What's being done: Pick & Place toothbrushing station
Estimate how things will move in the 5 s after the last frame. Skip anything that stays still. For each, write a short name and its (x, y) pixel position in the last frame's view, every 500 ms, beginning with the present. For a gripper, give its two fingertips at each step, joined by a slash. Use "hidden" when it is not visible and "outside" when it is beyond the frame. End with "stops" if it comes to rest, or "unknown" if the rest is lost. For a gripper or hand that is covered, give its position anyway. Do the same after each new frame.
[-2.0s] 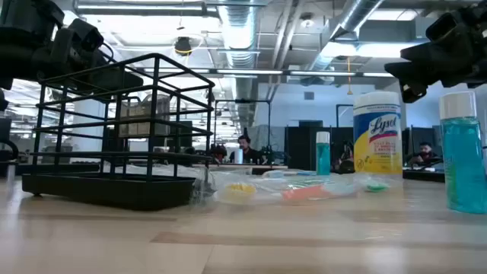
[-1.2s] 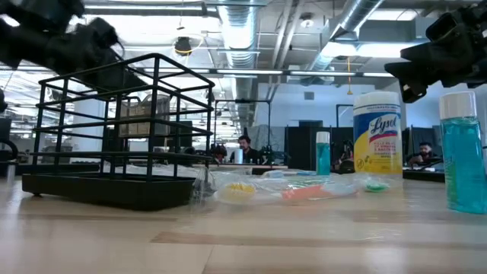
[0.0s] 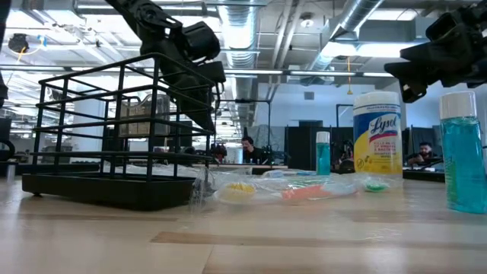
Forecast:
wrapped orange toothbrush: (208, 173) (208, 173) (208, 173) (208, 173) (209, 173) (210, 169) (213, 144) (201, 96) (193, 59) (174, 39) (152, 24)
robot's left gripper: (214, 131)/(213, 131) (217, 150)/(215, 151) (225, 147)/(221, 150) (221, 166)/(218, 169) (220, 172)/(216, 175) (218, 174)/(218, 174) (230, 129)/(230, 129) (216, 74)/(216, 74) (201, 39)/(201, 39) outside outside

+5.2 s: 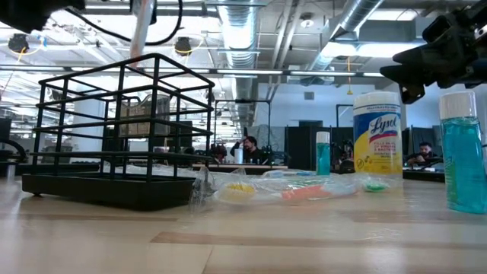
wrapped orange toothbrush: (143, 18) (102, 10) (84, 18) (79, 33) (76, 43) (74, 48) (73, 53) (72, 59) (67, 67) (69, 75) (84, 83)
robot's left gripper: outside outside outside outside outside outside outside outside outside (98, 14)/outside (96, 22)/(65, 4)

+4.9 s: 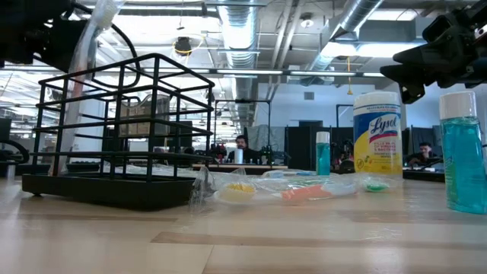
robot's left gripper: (97, 25)/(65, 7) (101, 19)/(79, 4) (124, 33)/(118, 24) (150, 48)/(148, 42) (161, 50)/(159, 44) stops
robot's right gripper: (390, 60)/(379, 71) (390, 60)/(379, 71) (390, 60)/(379, 72) (382, 49)/(375, 59) (348, 46)/(345, 51) (316, 78)/(317, 79) (310, 112)/(310, 112) (315, 141)/(315, 139) (320, 160)/(319, 158) (315, 167)/(314, 165) (308, 167)/(307, 166)

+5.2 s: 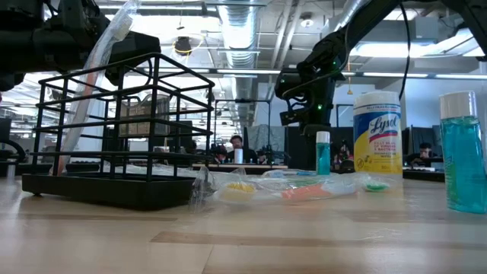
wrapped blue toothbrush: (301, 174) (301, 174) (301, 174) (301, 174) (301, 174) (301, 174) (301, 175) (301, 175) (295, 167) (266, 132) (230, 78)
robot's right gripper: (307, 167)/(307, 165) (303, 168)/(303, 166) (303, 170)/(303, 168) (305, 171)/(304, 169) (305, 171)/(305, 169) (301, 170)/(301, 169) (306, 184)/(305, 182) (302, 178)/(302, 178) (298, 172)/(298, 172) (259, 132)/(259, 132) (222, 74)/(222, 74)

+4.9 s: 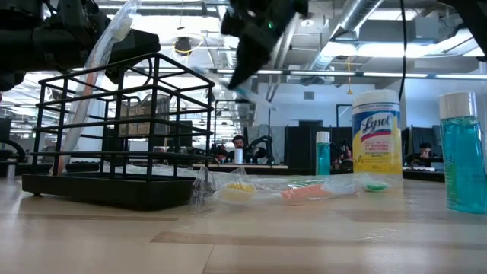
wrapped blue toothbrush: (234, 89) (214, 33) (208, 13) (206, 11) (204, 9) (201, 7) (201, 6) (199, 7) (193, 10) (168, 24) (157, 33)
robot's left gripper: (160, 45)/(158, 39) (160, 42)/(159, 35) outside outside outside outside outside outside outside outside (160, 4)/(160, 3)
robot's right gripper: (227, 86)/(227, 86) (205, 29)/(205, 29) (197, 4)/(197, 5) (194, 0)/(194, 1) outside outside outside outside (196, 3)/(196, 6) (216, 23)/(215, 26) (236, 30)/(235, 33)

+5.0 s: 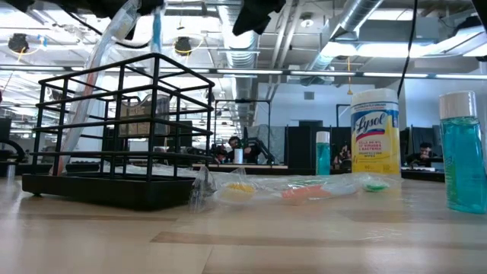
wrapped orange toothbrush: (91, 86) (83, 84) (72, 82) (66, 81) stops
wrapped blue toothbrush: (157, 33) (123, 19) (104, 24) (94, 36) (90, 54) (91, 74) (87, 86) (87, 88) (88, 88) (89, 88) (91, 79)
robot's left gripper: (160, 4)/(160, 3) outside outside (116, 1)/(115, 1) (110, 5)/(109, 4) (118, 20)/(117, 20) (105, 40)/(104, 39) (109, 47)/(101, 43) (114, 50)/(104, 44) (126, 55)/(107, 44) (121, 34)/(97, 18)
robot's right gripper: (236, 30)/(235, 33) (254, 14)/(253, 18) (255, 10)/(254, 14) stops

